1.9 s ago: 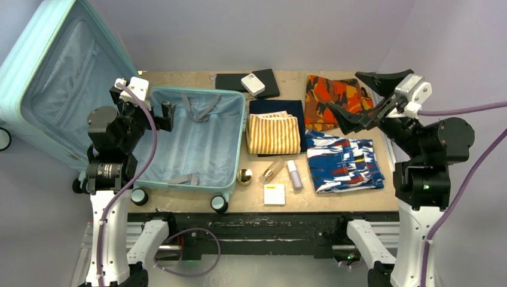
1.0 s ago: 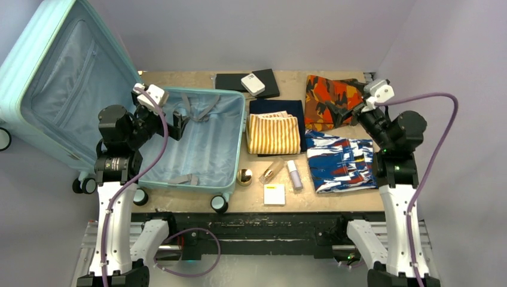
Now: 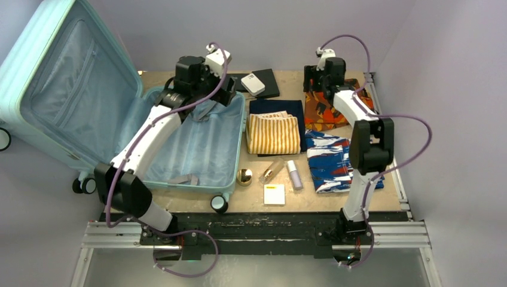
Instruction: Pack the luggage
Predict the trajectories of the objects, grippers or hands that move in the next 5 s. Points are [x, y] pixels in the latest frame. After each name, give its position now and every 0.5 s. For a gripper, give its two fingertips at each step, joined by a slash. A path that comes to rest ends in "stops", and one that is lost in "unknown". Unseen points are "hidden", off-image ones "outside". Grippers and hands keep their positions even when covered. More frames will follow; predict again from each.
orange camouflage garment: [337, 102] [337, 102] [337, 102] [337, 102] [337, 102] [337, 102] [337, 103] [328, 105] [315, 109] [308, 114] [306, 117]
robot's left gripper: [215, 79]/[236, 93] [247, 84]/[267, 98] [266, 97]/[284, 113] [269, 102]/[287, 117] [270, 101]/[288, 116] [270, 103]/[288, 117] [273, 102]/[291, 115] [277, 105]/[296, 114] [271, 114]/[288, 110] [278, 118]/[294, 111] [279, 122]/[295, 114]
robot's right gripper: [305, 84]/[323, 83] [299, 100]/[314, 99] [300, 100]/[314, 99] [303, 99]/[315, 99] [309, 94]/[324, 94] [304, 103]/[320, 102] [314, 103]/[314, 103] [312, 96]/[312, 96] [303, 106]/[303, 106] [295, 115]/[295, 114] [292, 121]/[292, 121]

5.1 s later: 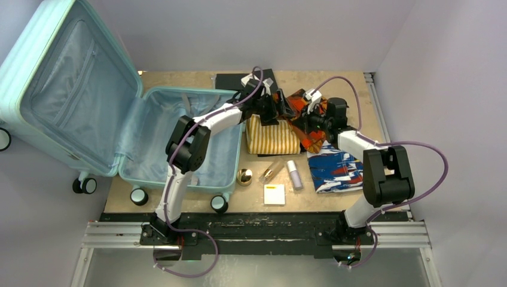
orange camouflage garment: [306, 117] [306, 118] [306, 120] [303, 119] [290, 117] [253, 116] [230, 122] [205, 135] [198, 136] [192, 136] [189, 136]
robot's left gripper: [280, 123]/[295, 115] [279, 118]/[294, 109] [287, 118]/[288, 118] [294, 107]/[295, 106] [282, 99]/[283, 99] [222, 108]/[223, 108] [212, 118]/[214, 117] [184, 129]/[186, 129] [176, 127]/[178, 128] [165, 124]/[169, 125] [147, 111]/[161, 113]
robot's right gripper: [292, 122]/[292, 122] [291, 124]/[291, 124] [285, 128]/[289, 122] [306, 122]/[320, 108] [321, 112]/[341, 100] [324, 110]/[346, 98] stops

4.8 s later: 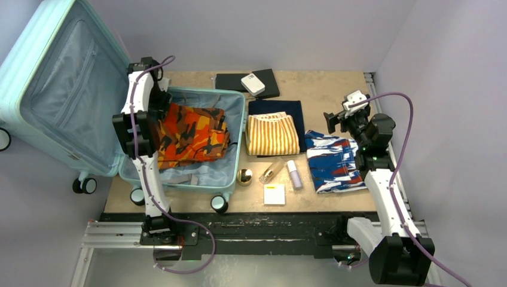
robot's left gripper: [149, 118]/[164, 121] [159, 101]/[160, 101] [172, 113]/[173, 113] [166, 121]/[167, 122] [170, 98]/[172, 98] [192, 122]/[193, 122] [200, 116]/[202, 116] [200, 91]/[211, 95] [179, 66]/[202, 73] [161, 63]/[189, 73] [159, 63]/[187, 72]
robot's right gripper: [325, 112]/[348, 100] [325, 112]/[348, 100] [325, 113]/[347, 100] [325, 113]/[347, 100] [324, 119]/[345, 105] [322, 124]/[342, 108] [321, 131]/[339, 113] [320, 169]/[328, 147] [312, 179]/[316, 156] [312, 181]/[317, 160] [315, 171]/[315, 168]

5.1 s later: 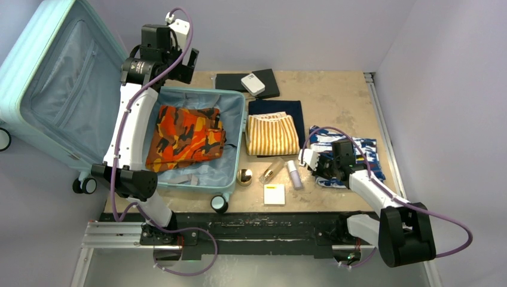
blue, white and red patterned garment: [345, 159] [345, 157] [344, 148] [337, 142] [330, 140] [324, 140] [315, 135] [283, 112] [237, 119] [210, 122] [197, 129]
robot's left gripper: [159, 63]/[188, 73] [183, 66]/[209, 75] [263, 91]/[279, 96] [294, 115]/[306, 110] [306, 129]/[318, 123] [311, 131]/[317, 129] [309, 131]/[311, 130] [277, 101]/[279, 101] [225, 113]/[227, 112] [193, 118]/[195, 118] [182, 124]/[184, 124]
robot's right gripper: [315, 169]/[315, 168] [317, 163]/[317, 163] [320, 141]/[320, 141] [315, 134]/[315, 134] [308, 132]/[308, 132] [300, 137]/[302, 133] [304, 132]/[317, 109] [306, 132]/[322, 109] stops

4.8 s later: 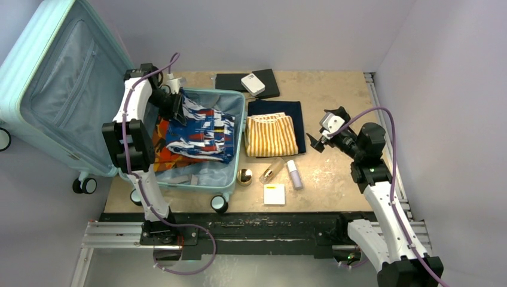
robot's left gripper: [184, 125]/[186, 124] [178, 120]/[181, 120] [175, 123]/[178, 123] [148, 114]/[170, 118] [162, 135]/[163, 136] [160, 132]/[161, 132] [165, 102]/[166, 103] [168, 103]/[169, 103] [204, 129]/[205, 129] [213, 148]/[214, 149] [209, 133]/[213, 137]
robot's right gripper: [307, 132]/[324, 110] [307, 132]/[324, 110] [307, 132]/[324, 110] [307, 132]/[324, 110] [307, 132]/[324, 110] [308, 132]/[324, 110] [308, 132]/[324, 110] [305, 137]/[320, 115] [300, 132]/[314, 110] stops

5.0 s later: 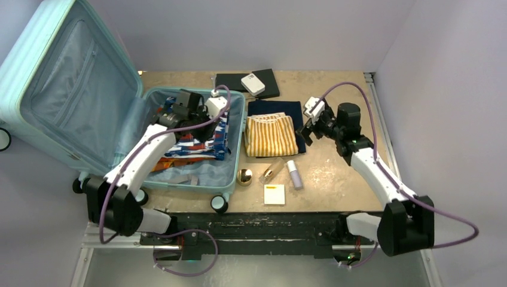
yellow striped cloth: [271, 136] [271, 136] [271, 136] [271, 134] [273, 129] [273, 132] [273, 134] [273, 133] [283, 125] [304, 111] [334, 118]
robot's left gripper: [209, 132]/[212, 136] [205, 127]/[210, 133] [205, 128]/[211, 133] [205, 129]/[211, 134] [205, 126]/[211, 132] [203, 128]/[209, 133] [203, 126]/[209, 132] [203, 127]/[209, 132] [203, 127]/[209, 132] [203, 125]/[209, 131] [205, 122]/[211, 128]
robot's right gripper: [297, 131]/[311, 112] [287, 130]/[299, 117] [284, 140]/[290, 134] [285, 137]/[285, 137] [288, 121]/[288, 121] [286, 131]/[292, 127] [284, 139]/[292, 134] [286, 136]/[286, 136] [288, 122]/[288, 122] [318, 110]/[318, 110] [369, 121]/[370, 120]

